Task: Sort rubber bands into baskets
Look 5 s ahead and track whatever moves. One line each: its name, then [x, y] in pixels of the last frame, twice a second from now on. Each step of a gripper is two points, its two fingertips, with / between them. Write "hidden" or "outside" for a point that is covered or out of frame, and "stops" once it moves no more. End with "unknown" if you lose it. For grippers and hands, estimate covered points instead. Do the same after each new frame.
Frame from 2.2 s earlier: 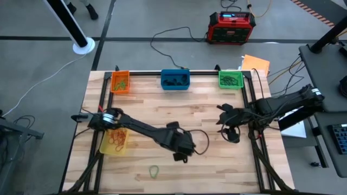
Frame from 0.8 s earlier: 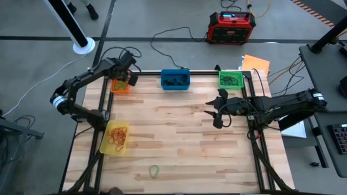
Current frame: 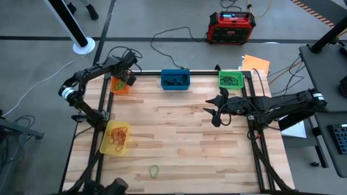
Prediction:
light green rubber band: [154, 172] [154, 172] [154, 172] hidden hidden hidden hidden hidden [121, 84] [122, 83] hidden
robot's left gripper: [118, 76]/[121, 78] [140, 101]/[143, 105] [148, 152]/[149, 158] [153, 163]/[153, 169] [149, 166]/[150, 170] [149, 168]/[149, 168] [151, 160]/[151, 160] [143, 113]/[143, 113] [120, 77]/[120, 77] [117, 72]/[117, 72] [120, 76]/[124, 78]

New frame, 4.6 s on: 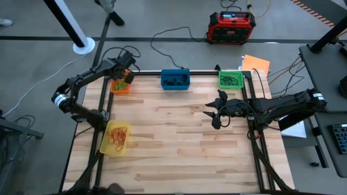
robot's left gripper: [117, 72]/[117, 72] [134, 79]/[137, 81] [148, 104]/[148, 108] [137, 105]/[137, 110] [135, 108]/[135, 113] [138, 116]/[137, 120] [138, 113]/[138, 117] stops
robot's right gripper: [204, 111]/[205, 105] [202, 112]/[203, 105] [210, 108]/[210, 102] [220, 108]/[221, 101] [224, 110]/[224, 104] [221, 115]/[221, 108] stops

